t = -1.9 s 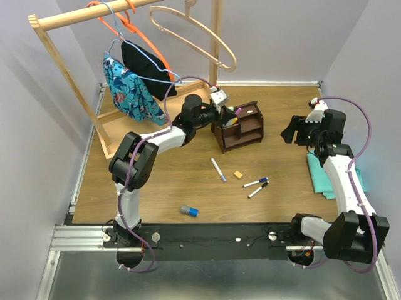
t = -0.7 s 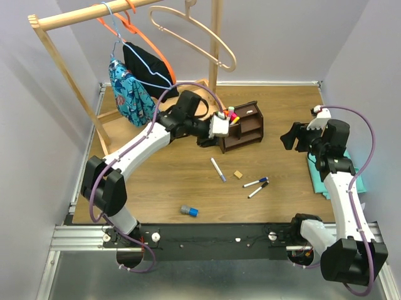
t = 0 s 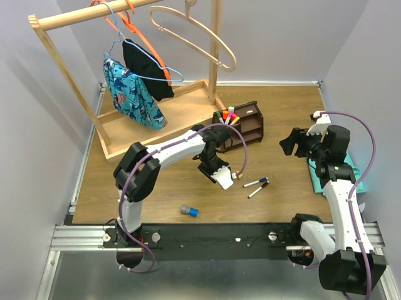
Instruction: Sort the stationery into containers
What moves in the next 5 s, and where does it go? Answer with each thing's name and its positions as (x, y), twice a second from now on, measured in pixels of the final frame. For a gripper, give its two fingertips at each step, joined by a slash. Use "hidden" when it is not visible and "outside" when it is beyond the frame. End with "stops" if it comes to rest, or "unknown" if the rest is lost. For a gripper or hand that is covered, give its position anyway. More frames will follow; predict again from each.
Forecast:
white marker with lavender cap: (218, 170) (218, 170) (217, 170) (219, 168) (231, 154) (242, 132) (236, 114) (232, 113) (229, 118) stops
robot's left gripper: (217, 175)/(212, 179) (225, 170)/(221, 173) (223, 176)/(220, 178) (219, 179)/(219, 179) (241, 158)/(241, 158) (251, 116)/(251, 116) (245, 106)/(245, 106) (237, 106)/(237, 106) (231, 116)/(231, 116) (228, 112)/(231, 115) (223, 112)/(227, 119)

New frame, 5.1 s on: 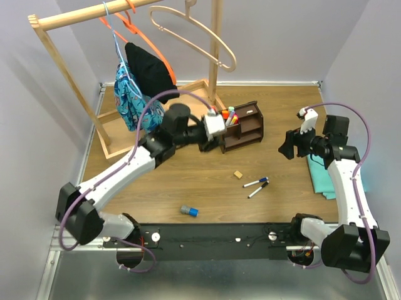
white marker with blue cap: (256, 182) (256, 182) (256, 182) (256, 182) (256, 182) (254, 175) (252, 114) (233, 103) (229, 114) (226, 118) (226, 121)
robot's left gripper: (224, 133)/(227, 143) (252, 165)/(252, 174) (262, 176)/(263, 183) (261, 178)/(262, 185) (264, 177)/(264, 183) (265, 179)/(265, 179) (263, 108)/(263, 108) (242, 94)/(242, 94) (237, 106)/(237, 106) (232, 114)/(232, 114) (223, 112)/(227, 118)
robot's right gripper: (279, 149)/(292, 143) (300, 118)/(317, 119) (319, 112)/(338, 119) (318, 114)/(337, 121) (319, 115)/(338, 122) (317, 116)/(337, 123) (312, 117)/(331, 122) (316, 110)/(334, 114) (315, 110)/(333, 114) (311, 112)/(328, 116) (307, 116)/(324, 120)

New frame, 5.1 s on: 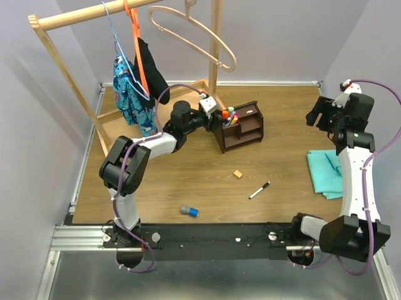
white marker with black cap: (259, 190) (259, 190) (259, 190) (259, 190) (259, 189) (251, 168) (238, 123) (236, 110) (233, 109) (229, 114) (228, 117)
robot's left gripper: (222, 112)/(226, 118) (252, 133)/(254, 141) (259, 174)/(262, 181) (263, 180)/(266, 191) (263, 180)/(266, 186) (262, 182)/(262, 182) (250, 111)/(250, 111) (241, 100)/(241, 100) (239, 102)/(239, 102) (232, 109)/(232, 109) (229, 112)/(229, 112)
robot's right gripper: (307, 115)/(324, 119) (313, 118)/(330, 126) (320, 114)/(336, 127) (320, 115)/(335, 127) (321, 117)/(335, 130) (318, 121)/(333, 134) (313, 123)/(327, 134) (322, 115)/(340, 123) (325, 122)/(344, 128) (323, 126)/(342, 131) (321, 127)/(340, 133)

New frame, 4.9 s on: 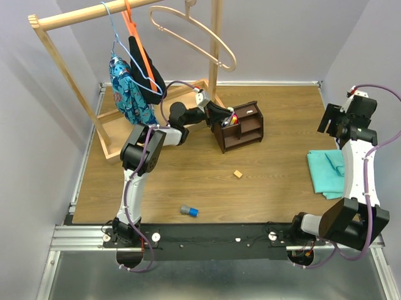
robot's left gripper: (230, 112)/(230, 112) (226, 111)/(228, 117) (226, 100)/(228, 108) (213, 152)/(214, 162) (190, 164)/(193, 174) (186, 155)/(191, 163) (186, 147)/(192, 154) (186, 147)/(192, 155) (187, 147)/(192, 155) (188, 145)/(193, 152) (189, 141)/(195, 148)
robot's right gripper: (322, 126)/(342, 132) (321, 129)/(340, 134) (316, 126)/(334, 132) (282, 146)/(296, 139) (252, 162)/(263, 153) (241, 168)/(251, 161) (233, 172)/(240, 165) (232, 176)/(239, 169) (234, 178)/(238, 173) (234, 179)/(239, 174) (243, 171)/(243, 171)

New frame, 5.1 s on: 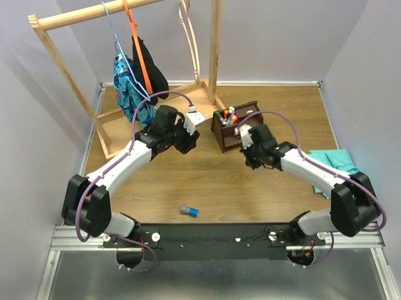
robot's left gripper: (190, 138)/(196, 145) (192, 133)/(198, 141) (193, 133)/(199, 140) (194, 133)/(199, 140) (194, 134)/(200, 141) (194, 134)/(200, 141) (194, 135)/(199, 143) (183, 162)/(184, 175) (198, 190)/(194, 201) (193, 202)/(190, 212) (194, 203)/(192, 213)
robot's right gripper: (249, 162)/(249, 162) (256, 147)/(256, 147) (253, 140)/(253, 140) (250, 136)/(250, 136) (247, 135)/(249, 134) (247, 134)/(252, 132) (248, 142)/(255, 139) (229, 160)/(235, 153) (255, 120)/(267, 116) (276, 124)/(290, 120) (281, 124)/(295, 121)

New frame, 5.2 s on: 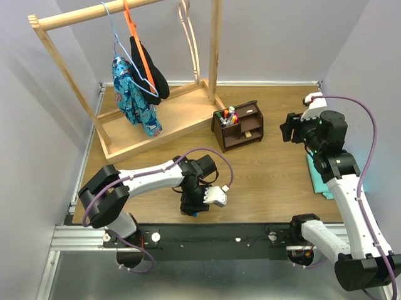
blue and grey cylinder: (189, 211) (189, 211) (189, 211) (190, 208) (191, 203) hidden (254, 121) (256, 117) (253, 117) (253, 117) hidden
robot's left gripper: (194, 205)/(192, 216) (194, 207)/(193, 218) (199, 206)/(197, 217) (199, 208)/(198, 213) (223, 188)/(222, 193) (249, 138)/(250, 142) (261, 117)/(262, 122) (261, 108)/(262, 112) (257, 111)/(259, 115) stops
robot's right gripper: (281, 125)/(296, 122) (284, 128)/(298, 127) (285, 130)/(299, 130) (284, 134)/(297, 134) (284, 135)/(298, 134) (292, 131)/(305, 133) (303, 131)/(317, 134) (306, 133)/(319, 136) (301, 139)/(314, 143) stops

